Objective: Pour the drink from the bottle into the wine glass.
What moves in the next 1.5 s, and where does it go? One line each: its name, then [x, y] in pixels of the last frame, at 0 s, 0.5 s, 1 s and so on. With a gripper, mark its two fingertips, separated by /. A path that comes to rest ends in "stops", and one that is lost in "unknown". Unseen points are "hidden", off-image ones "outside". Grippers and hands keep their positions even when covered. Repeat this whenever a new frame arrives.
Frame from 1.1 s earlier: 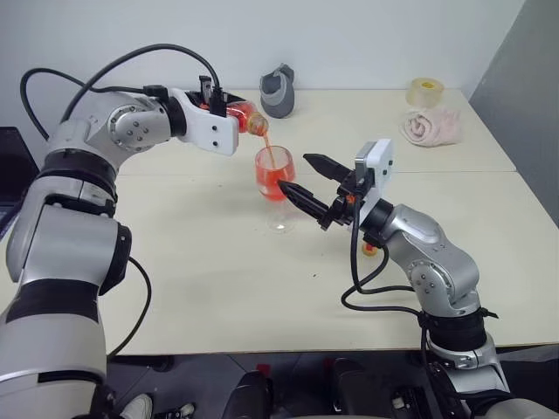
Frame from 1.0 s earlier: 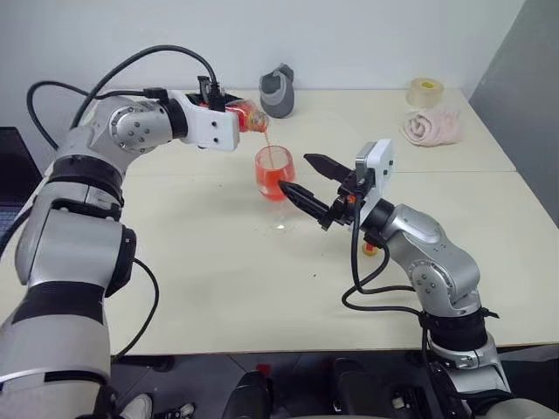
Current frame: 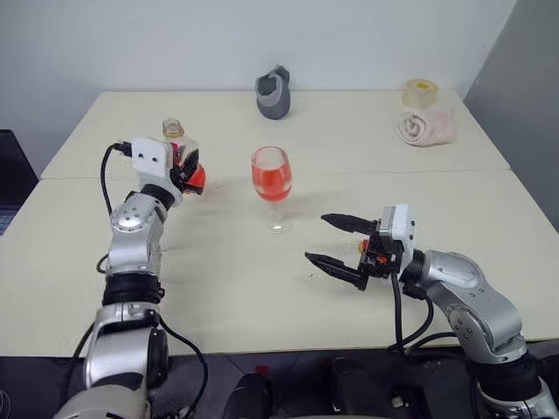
clear plastic bottle of red drink: [184, 161] [191, 184] [194, 189] [196, 189]
left gripper: [170, 152]/[197, 149] [173, 172]/[205, 171] [173, 185]/[211, 188] [170, 211]/[209, 213]
right gripper: [305, 254]/[321, 216] [303, 253]/[319, 217] [309, 252]/[326, 216] [327, 258]/[345, 223]

